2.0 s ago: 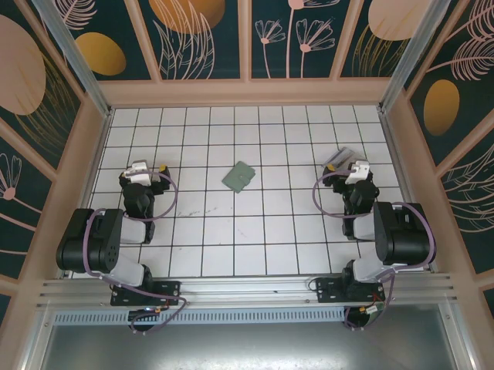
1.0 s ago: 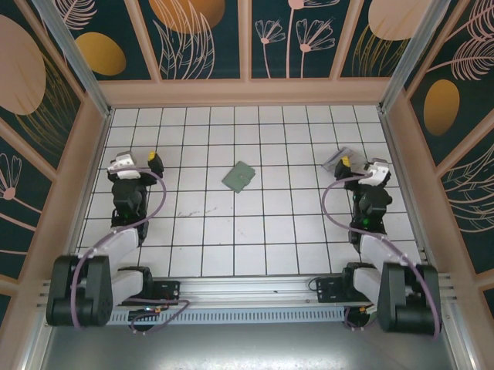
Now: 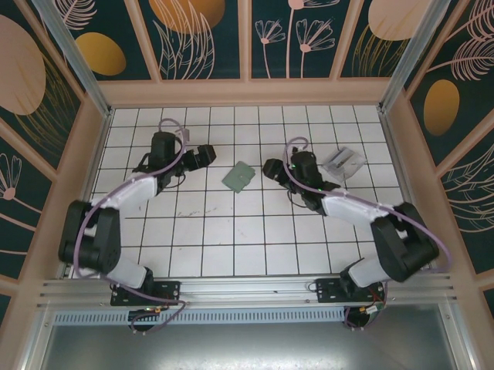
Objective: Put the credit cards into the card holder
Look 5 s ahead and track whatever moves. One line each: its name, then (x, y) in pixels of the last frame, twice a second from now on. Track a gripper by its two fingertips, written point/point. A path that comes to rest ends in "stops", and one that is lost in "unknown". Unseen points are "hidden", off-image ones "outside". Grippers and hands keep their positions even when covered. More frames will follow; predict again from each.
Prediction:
green card holder wallet: (239, 177) (239, 177) (240, 177) (242, 176) (242, 176) (242, 168) (235, 165) (234, 167) (232, 169) (233, 174) (236, 182)
robot's left gripper: (194, 159)/(213, 153) (216, 174)/(226, 172) (226, 182)/(232, 179) (229, 180)/(232, 179) (228, 182)/(235, 178) (231, 175)/(235, 171) (230, 168)/(230, 167) (224, 167)/(225, 167) (224, 170)/(225, 170) (225, 172)/(225, 172) (221, 190)/(230, 184)
robot's right gripper: (267, 165)/(282, 172) (255, 174)/(266, 183) (248, 176)/(257, 184) (245, 175)/(251, 180) (243, 178)/(245, 180) (247, 171)/(248, 172) (242, 167)/(250, 170) (234, 163)/(245, 162) (231, 165)/(240, 165) (241, 166)/(241, 166) (248, 171)/(248, 171)

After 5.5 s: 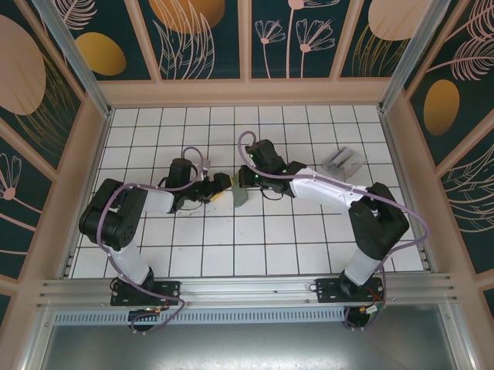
robot's left gripper: (223, 192)/(233, 183) (221, 191)/(231, 184) (219, 190)/(230, 183) (226, 190)/(231, 187) (231, 186)/(231, 186) (226, 174)/(226, 174) (228, 187)/(228, 187) (228, 189)/(229, 188) (225, 192)/(232, 189) (216, 189)/(225, 187) (218, 191)/(221, 190)
robot's right gripper: (242, 176)/(242, 176) (236, 174)/(236, 174) (262, 177)/(262, 177) (277, 181)/(277, 181) (276, 184)/(284, 185) (254, 175)/(268, 173) (250, 184)/(263, 184) (256, 188)/(267, 190) (265, 185)/(277, 187) (270, 175)/(282, 177) (252, 192)/(263, 193)

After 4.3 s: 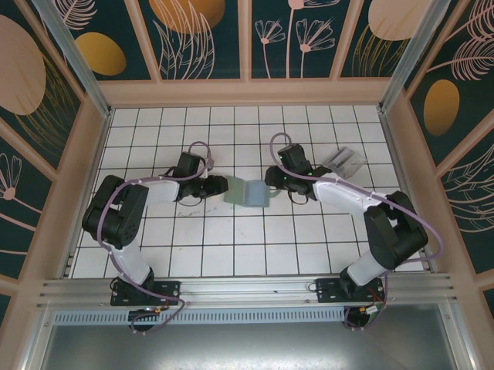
robot's right gripper: (270, 177)/(282, 179) (256, 185)/(266, 187) (253, 193)/(262, 195) (254, 190)/(262, 191) (252, 192)/(261, 193) (249, 191)/(259, 192) (251, 193)/(262, 194) (252, 194)/(263, 195) (253, 196)/(263, 197) (255, 195)/(260, 196) (257, 194)/(264, 194)

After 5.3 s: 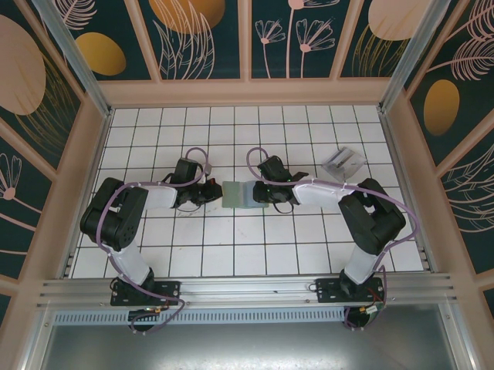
robot's left gripper: (222, 194)/(223, 193) (222, 194)/(223, 194) (222, 194)/(223, 194) (222, 194)/(223, 194) (222, 194)/(223, 194) (220, 194)/(228, 191) (221, 192)/(230, 188) (221, 192)/(230, 188) (221, 191)/(230, 186) (220, 184)/(230, 180) (218, 187)/(229, 182)
robot's right gripper: (257, 195)/(263, 195) (256, 196)/(262, 197) (256, 196)/(260, 197) (250, 194)/(254, 194) (246, 194)/(252, 195) (240, 191)/(249, 192) (241, 191)/(244, 191) (238, 192)/(242, 193) (241, 195)/(245, 196) (274, 169)/(287, 172) (343, 151)/(364, 167)

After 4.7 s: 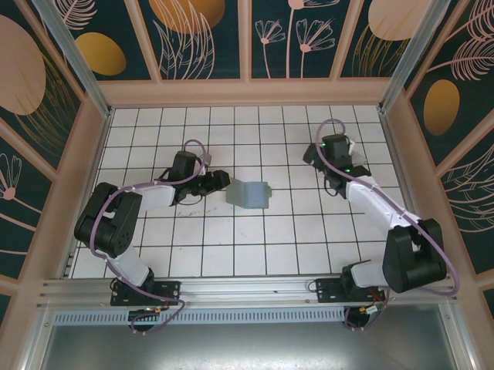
clear plastic card stand with cards: (343, 164) (343, 164) (343, 164) (343, 164) (337, 165) (299, 153) (280, 151) (272, 152) stops
gold credit card with black stripe: hidden (344, 163) (344, 163) (344, 163) (337, 163) (299, 151) (281, 149) (273, 150) stops
robot's left gripper: (219, 185)/(230, 180) (218, 187)/(229, 183) (216, 189)/(228, 185) (216, 189)/(227, 185) (216, 190)/(227, 186) (216, 191)/(227, 186) stops
robot's right gripper: (313, 153)/(336, 165) (342, 152)/(360, 167) (346, 149)/(359, 160) (360, 167)/(367, 175) (354, 169)/(354, 170) (313, 155)/(313, 155) (282, 152)/(288, 153) (274, 143)/(285, 144) (270, 146)/(281, 146) (274, 148)/(285, 147) (275, 148)/(287, 147)

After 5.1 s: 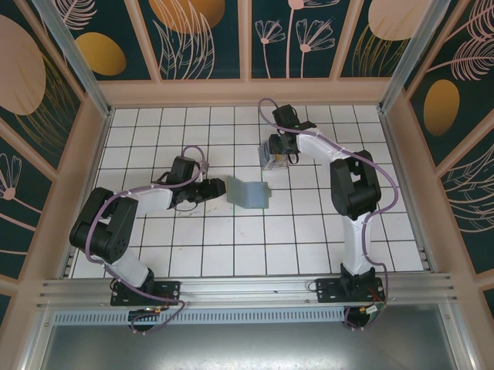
clear plastic card stand with cards: (275, 153) (276, 153) (276, 153) (278, 153) (284, 153) (289, 153) stops
gold credit card with black stripe: (276, 151) (278, 151) (278, 151) (279, 151) (285, 151) (289, 150) (289, 150) (277, 167) (265, 185) (260, 191) (255, 196)
robot's right gripper: (275, 148)/(288, 147) (279, 142)/(286, 142) (277, 146)/(287, 146) (280, 150)/(290, 149) (289, 147)/(294, 146) (292, 145)/(292, 145) (291, 144)/(291, 144) (290, 137)/(290, 137) (269, 182)/(269, 182) (263, 191)/(263, 191) (259, 195)/(259, 195)

